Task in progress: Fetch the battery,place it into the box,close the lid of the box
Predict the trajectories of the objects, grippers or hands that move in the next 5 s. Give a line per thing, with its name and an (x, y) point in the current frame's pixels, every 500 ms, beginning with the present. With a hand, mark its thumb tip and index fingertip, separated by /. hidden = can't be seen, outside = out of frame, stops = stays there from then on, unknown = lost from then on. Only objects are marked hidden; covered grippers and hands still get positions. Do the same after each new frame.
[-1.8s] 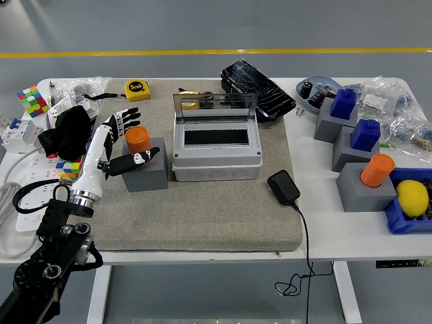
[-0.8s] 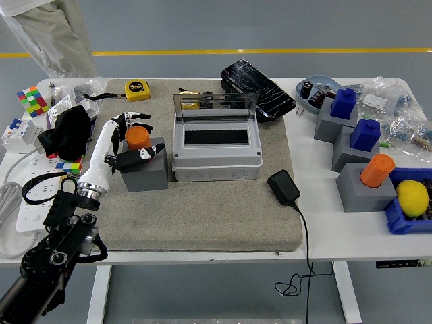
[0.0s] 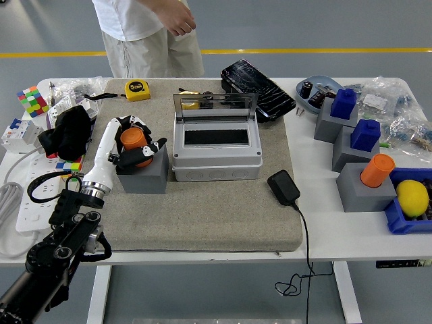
orange cylindrical battery: (137, 147) (153, 135) (207, 127) (214, 127) (209, 131) (200, 136) (196, 137) (196, 137) (196, 137) (204, 137) (215, 140)
white and black robot hand: (165, 140)/(150, 132) (185, 126)/(170, 122) (243, 134)/(231, 125) (244, 143)/(238, 128) (236, 149)/(236, 128) (239, 152)/(248, 116) (253, 152)/(260, 104) (235, 153)/(236, 111) (204, 158)/(202, 122) (207, 165)/(203, 132) (229, 160)/(224, 123)
human hand on the left: (192, 19)/(194, 28) (199, 26)/(198, 37) (196, 59)/(194, 72) (202, 81)/(200, 95) (207, 90)/(205, 105) (208, 89)/(205, 105) (207, 90)/(205, 107) (206, 92)/(206, 108) (205, 92)/(206, 109) (205, 92)/(207, 109) (203, 85)/(202, 99)
human hand on the right: outside (263, 2)/(265, 7) (246, 8)/(247, 15) (239, 5)/(240, 9) (236, 3)/(237, 7) (234, 3)/(235, 8) (233, 3)/(233, 9) stops

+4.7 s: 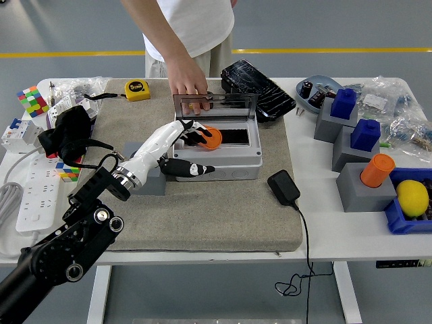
orange cylindrical battery: (209, 138) (218, 141) (222, 142) stops
transparent box lid: (215, 107) (215, 107) (215, 107) (215, 107) (216, 110) (218, 114) (218, 123) (218, 130) stops
white and black robot hand: (215, 169)/(211, 136) (238, 154)/(232, 114) (236, 124)/(228, 76) (225, 124)/(220, 80) (235, 137)/(227, 93) (245, 146)/(235, 99) (252, 160)/(248, 117) (254, 166)/(253, 125) (244, 144)/(232, 97) (189, 113)/(172, 74) (140, 101)/(117, 66)
human hand on the left: (205, 92)/(207, 109) (201, 79)/(199, 92) (116, 38)/(107, 45) (76, 39)/(71, 45) outside outside outside outside outside outside outside
human hand on the right: (232, 2)/(232, 7) (230, 3)/(231, 9) (252, 25)/(255, 31) outside outside outside outside outside outside outside outside

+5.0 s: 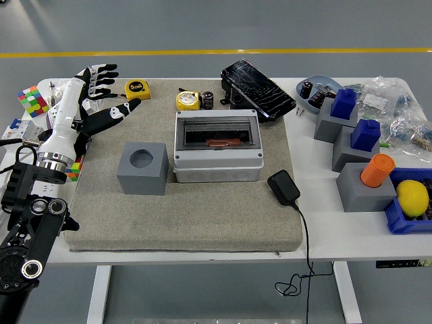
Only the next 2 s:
white and black robot hand: (140, 101)/(117, 66) (101, 100)/(73, 70) (94, 104)/(66, 74) (94, 107)/(66, 77) (98, 107)/(70, 76)

